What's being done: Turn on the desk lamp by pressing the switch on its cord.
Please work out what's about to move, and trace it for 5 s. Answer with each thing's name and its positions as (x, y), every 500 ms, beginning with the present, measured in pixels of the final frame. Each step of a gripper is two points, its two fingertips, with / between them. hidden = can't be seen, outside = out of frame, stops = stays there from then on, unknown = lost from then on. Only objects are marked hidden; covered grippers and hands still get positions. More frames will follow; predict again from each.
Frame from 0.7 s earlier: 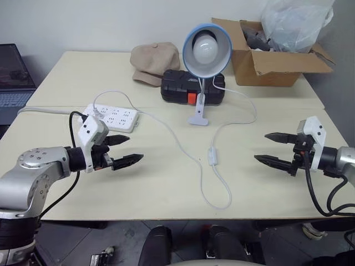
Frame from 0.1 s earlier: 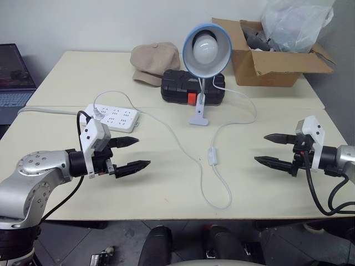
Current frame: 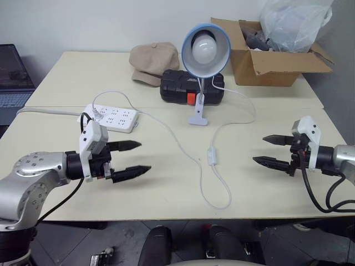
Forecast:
white inline cord switch: (212, 156) (212, 156) (212, 156) (212, 156) (212, 156) (211, 155) (211, 149) (210, 129) (208, 119) (204, 123) (202, 126)
left gripper: (142, 145)/(151, 167) (157, 156)/(162, 182) (165, 165)/(169, 192) (165, 169)/(169, 196) (164, 170)/(168, 197) (161, 170)/(165, 198) (155, 151)/(160, 175) (166, 123)/(173, 139) (187, 119)/(190, 128) (194, 119)/(199, 127) (198, 123)/(206, 131)
right gripper: (262, 139)/(252, 158) (238, 142)/(232, 149) (219, 145)/(215, 145) (208, 150)/(203, 147) (208, 152)/(203, 150) (208, 153)/(205, 150) (209, 145)/(206, 142) (209, 125)/(207, 123) (208, 113)/(206, 112) (203, 117)/(201, 115) (201, 121)/(199, 119)

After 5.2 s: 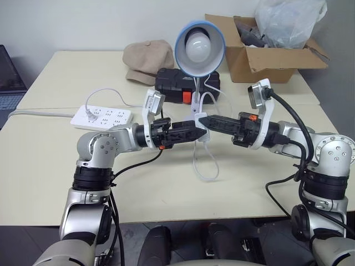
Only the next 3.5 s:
white inline cord switch: (202, 127) (202, 125) (203, 123) (207, 127) (211, 131) (215, 135) (216, 137) (217, 139)
left gripper: (200, 124)/(207, 131) (203, 126)/(209, 130) (205, 127)/(209, 129) (196, 132)/(201, 142) (186, 136)/(193, 156) (181, 141)/(189, 165) (181, 145)/(190, 169) (176, 138)/(187, 161)
right gripper: (201, 121)/(199, 120) (201, 119)/(199, 117) (201, 117)/(199, 115) (206, 122)/(204, 120) (211, 127)/(208, 125) (215, 131)/(213, 128) (222, 132)/(218, 129) (229, 133)/(224, 129)

